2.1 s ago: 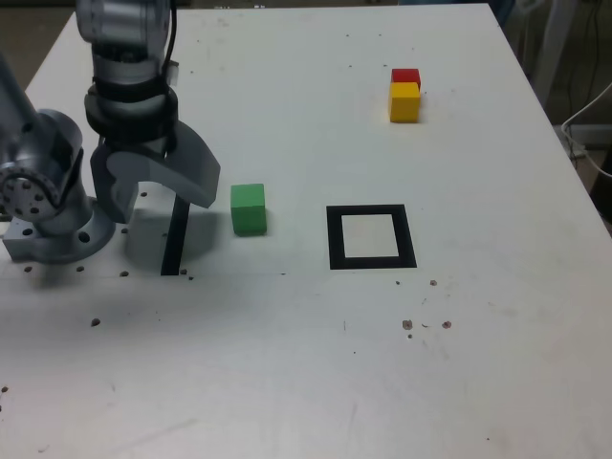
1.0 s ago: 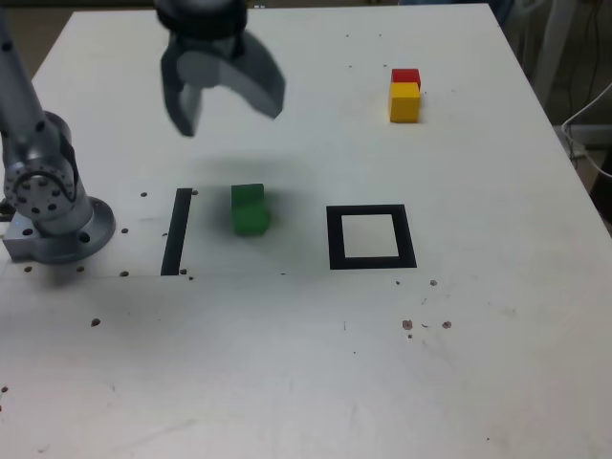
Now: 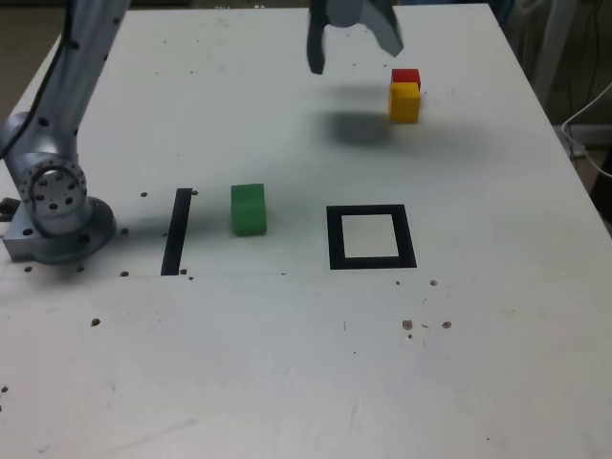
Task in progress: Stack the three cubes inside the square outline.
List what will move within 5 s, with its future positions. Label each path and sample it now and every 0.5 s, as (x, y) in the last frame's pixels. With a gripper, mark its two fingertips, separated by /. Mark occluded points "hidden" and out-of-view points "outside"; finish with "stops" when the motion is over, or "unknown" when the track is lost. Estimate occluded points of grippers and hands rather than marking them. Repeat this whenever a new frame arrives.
red cube: (405, 88) (405, 88) (405, 88) (405, 88) (405, 88) (405, 88) (403, 88) (399, 87) (398, 83) (397, 62) (376, 45)
gripper: (393, 76)/(325, 65) (444, 31)/(377, 32) (445, 64)/(383, 62) (436, 81)/(379, 77) (436, 90)/(382, 87) (431, 94)/(383, 91) (426, 98)/(387, 96) (418, 98)/(385, 96) (412, 93)/(388, 91) (417, 69)/(391, 68) (396, 57)/(367, 55)

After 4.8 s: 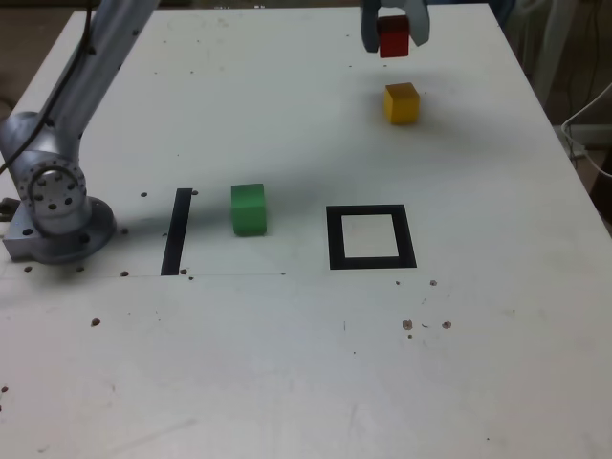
red cube: (393, 36) (351, 58) (325, 117) (324, 170) (351, 205) (362, 217) (365, 221) (368, 225) (370, 228) stops
gripper: (412, 46)/(385, 46) (372, 70)/(341, 67) (333, 138)/(300, 135) (345, 171)/(312, 168) (369, 213)/(335, 210) (385, 226)/(352, 224) (401, 229)/(352, 225) (433, 229)/(351, 224) (417, 207)/(333, 204) (397, 172)/(314, 168) (403, 117)/(322, 112)

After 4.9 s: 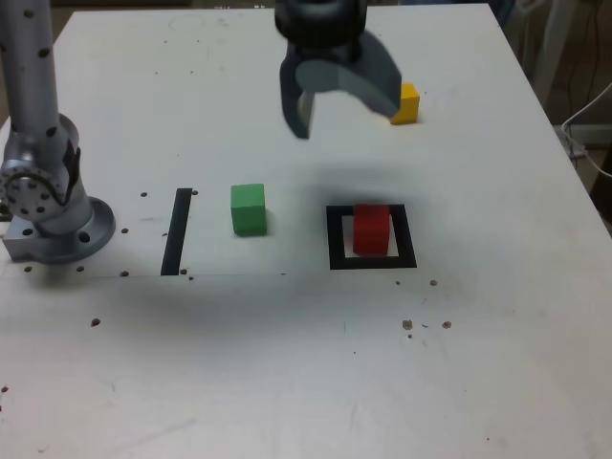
yellow cube: (402, 103) (402, 103) (402, 103) (402, 103) (402, 103) (402, 103) (402, 103) (392, 90) (383, 77) (365, 115) (357, 160)
gripper: (396, 131)/(313, 124) (435, 51)/(359, 58) (422, 39)/(358, 48) (436, 75)/(373, 80) (431, 99)/(377, 101) (429, 112)/(384, 114) (420, 112)/(385, 114) (396, 108)/(383, 108) (386, 84)/(371, 83) (366, 116)/(347, 114) (368, 175)/(349, 174)

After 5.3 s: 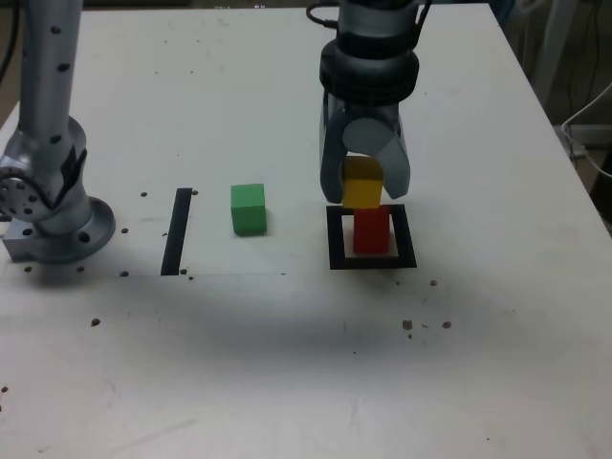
yellow cube: (362, 183) (365, 190) (368, 196) (375, 201) stops
green cube: (249, 209) (249, 209) (249, 209) (249, 209) (249, 209) (249, 209) (249, 209) (249, 209) (249, 209) (249, 208) (254, 182)
gripper: (368, 193)/(349, 192) (379, 202)/(357, 200) (400, 209)/(353, 207) (440, 213)/(354, 209) (423, 194)/(335, 192) (351, 161)/(263, 162) (290, 180)/(209, 175) (282, 201)/(212, 194) (270, 209)/(227, 205) (262, 220)/(229, 216) (261, 206)/(239, 204)

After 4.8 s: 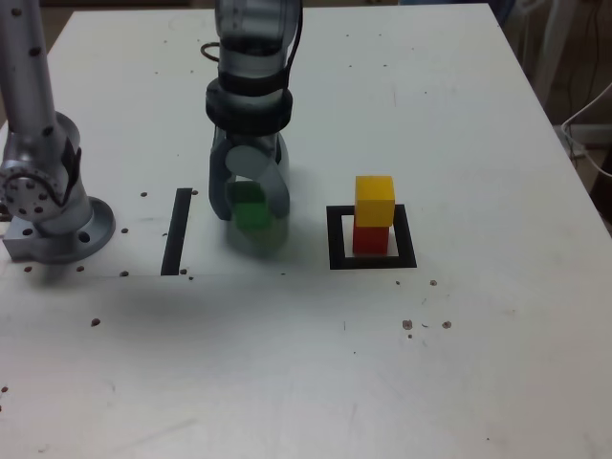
green cube: (251, 206) (260, 147) (307, 93) (338, 113) (369, 134) (373, 150) (372, 158) (375, 156) (374, 160) (376, 167) (377, 172)
gripper: (261, 213)/(239, 211) (272, 157)/(250, 154) (323, 105)/(299, 103) (380, 122)/(355, 120) (384, 145)/(359, 142) (382, 160)/(358, 157) (379, 169)/(355, 166) (383, 166)/(359, 163) (379, 171)/(355, 168) (396, 181)/(360, 176) (441, 185)/(353, 173)

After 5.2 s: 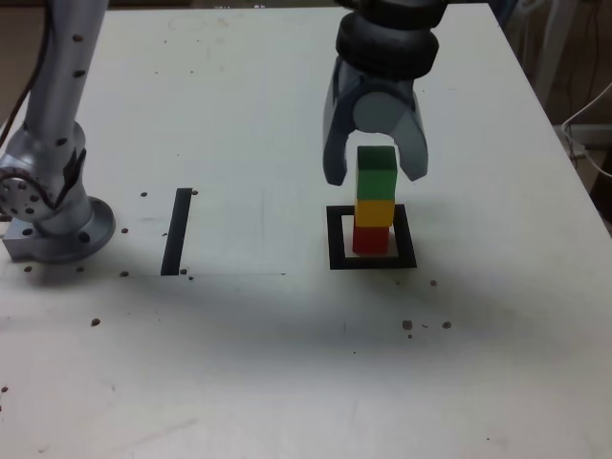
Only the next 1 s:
gripper: (428, 185)/(341, 171) (383, 145)/(283, 136) (283, 166)/(190, 155)

